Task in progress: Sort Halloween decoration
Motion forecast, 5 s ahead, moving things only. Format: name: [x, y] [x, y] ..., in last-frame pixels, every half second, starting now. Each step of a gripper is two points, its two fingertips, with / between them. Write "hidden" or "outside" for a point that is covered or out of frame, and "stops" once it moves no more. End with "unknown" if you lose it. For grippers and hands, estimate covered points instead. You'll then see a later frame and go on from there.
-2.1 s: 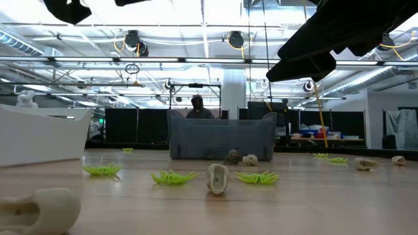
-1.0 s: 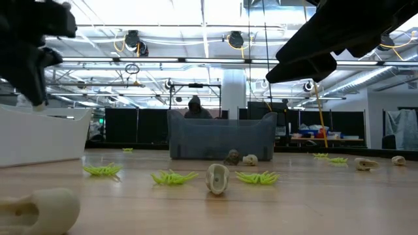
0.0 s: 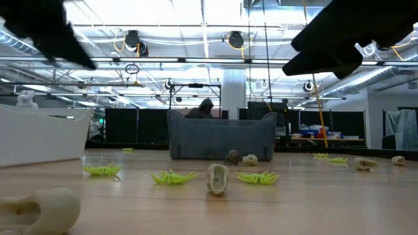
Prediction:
ivory toy bird skull: [250, 160] [250, 160] [250, 160] hidden hidden [242, 134] [231, 78] [221, 52] [220, 49] stops
robot's left gripper: [96, 68]/[94, 64] [121, 45]/[118, 41] [130, 45]/[128, 42] [132, 47]/[130, 45] [131, 48]/[128, 45] [131, 49]/[127, 46] [133, 52]/[129, 50] [138, 43]/[133, 40] [140, 36]/[136, 32] [144, 26]/[140, 20] [146, 8]/[138, 4]
robot's right gripper: [294, 49]/[287, 70] [264, 133]/[265, 132] [255, 152]/[257, 148] [245, 172]/[249, 166] [251, 175]/[253, 174] [257, 157]/[257, 157] [225, 68]/[224, 70] [221, 58]/[219, 56] [220, 56]/[218, 52] [219, 54]/[217, 51] [219, 52]/[217, 52]

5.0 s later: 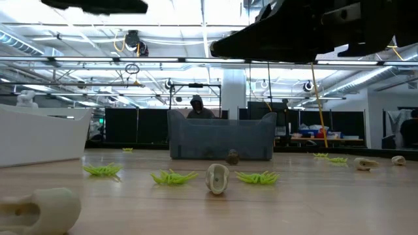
ivory toy bird skull: [219, 48] [214, 47] [210, 46] [212, 46] [213, 43] [207, 36] [192, 21] hidden [69, 43] [49, 73] [49, 79]
robot's left gripper: [146, 8]/[138, 4] outside/[167, 1] [217, 25]/[201, 56] [227, 42]/[217, 60] [225, 44]/[221, 52] [221, 37]/[217, 44] [194, 17]/[191, 23] outside [68, 53]/[64, 53] [53, 85]/[47, 86] [53, 86]/[47, 86]
robot's right gripper: [219, 52]/[217, 52] [210, 46]/[209, 49] [206, 45]/[205, 49] [207, 47]/[206, 51] [207, 47]/[206, 51] [212, 50]/[210, 75] [230, 72]/[223, 97] [246, 64]/[232, 93] [229, 48]/[221, 75] [226, 41]/[217, 70] [226, 39]/[217, 69]

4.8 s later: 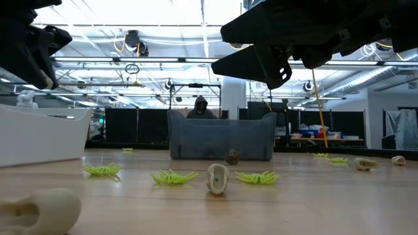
green toy spider: [257, 178] [257, 178] [257, 178] [257, 178] [257, 178] [253, 164] [246, 154] [243, 110] [236, 69] stops
robot's left gripper: [53, 86]/[47, 87] [54, 86]/[49, 85] [65, 86]/[52, 86] [95, 59]/[88, 55] [116, 17]/[107, 8] [129, 47]/[123, 45] [132, 52]/[126, 51] [134, 47]/[128, 44] stops
robot's right gripper: [226, 40]/[217, 69] [238, 36]/[223, 71] [281, 93]/[256, 111] [281, 109]/[261, 120] [271, 151]/[256, 150] [267, 181]/[253, 175] [261, 179]/[260, 178] [247, 108]/[247, 108] [239, 81]/[239, 81] stops

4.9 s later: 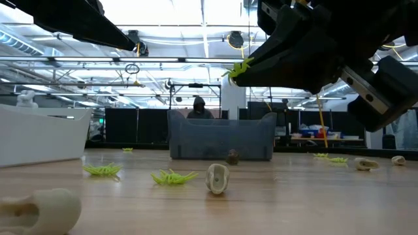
green toy spider: [238, 70] [236, 68] [232, 65] [244, 33] hidden hidden hidden hidden hidden hidden hidden
robot's left gripper: [134, 46]/[128, 42] [133, 47]/[126, 42] [131, 48]/[125, 41] [124, 50]/[114, 40] [118, 46]/[106, 35] [119, 46]/[108, 35] [120, 47]/[109, 35] [121, 47]/[112, 36] [125, 46]/[117, 36] stops
robot's right gripper: [239, 80]/[239, 80] [239, 80]/[239, 80] [237, 76]/[237, 76] [253, 41]/[253, 41] outside outside outside outside [379, 88]/[369, 88] [372, 153]/[361, 146] [372, 175]/[364, 170]

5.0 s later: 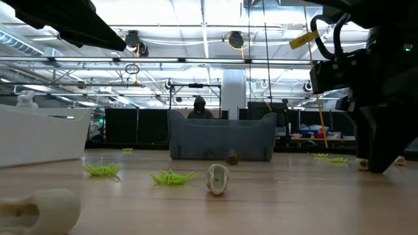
ivory toy bird skull: [366, 164] [362, 165] [285, 95] [223, 32] [214, 19] [212, 23] [210, 24] [210, 30] [212, 36] [213, 40] [214, 45]
robot's left gripper: [125, 46]/[116, 37] [125, 46]/[116, 37] [125, 46]/[116, 36] [128, 37]/[120, 26] [140, 21]/[133, 7] [171, 8]/outside [206, 11]/outside [207, 26]/[218, 14] [217, 35]/[224, 28] [222, 31]/[222, 31] [222, 25]/[222, 25]
robot's right gripper: [372, 175]/[364, 170] [364, 174]/[363, 173] [284, 119]/[284, 119] [218, 30]/[218, 30] [216, 29]/[216, 29] [214, 29]/[214, 29] [212, 29]/[212, 29] [211, 37]/[211, 37] [212, 42]/[212, 42] [212, 45]/[216, 45] [215, 50]/[216, 50]

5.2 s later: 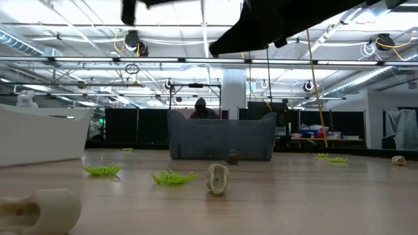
ivory toy bird skull: [215, 48] [194, 26] [192, 31] [191, 33] [189, 32] [186, 31] [186, 31] [186, 33] [187, 37] [180, 30] [170, 18]
robot's left gripper: outside outside outside [190, 21]/[183, 34] [202, 29]/[196, 48] [201, 37]/[198, 46] [201, 37]/[198, 46] [200, 37]/[197, 45] [200, 36]/[197, 44] [197, 35]/[195, 41] [172, 7]/[169, 11]
robot's right gripper: [214, 51]/[214, 51] [198, 32]/[198, 33] [196, 37]/[196, 37] [195, 39]/[195, 39] [192, 40]/[192, 40] [192, 41]/[192, 41] [192, 42]/[192, 42] [191, 43]/[192, 47] [193, 47]/[194, 55] [205, 73]/[206, 78] [230, 87]/[229, 91]

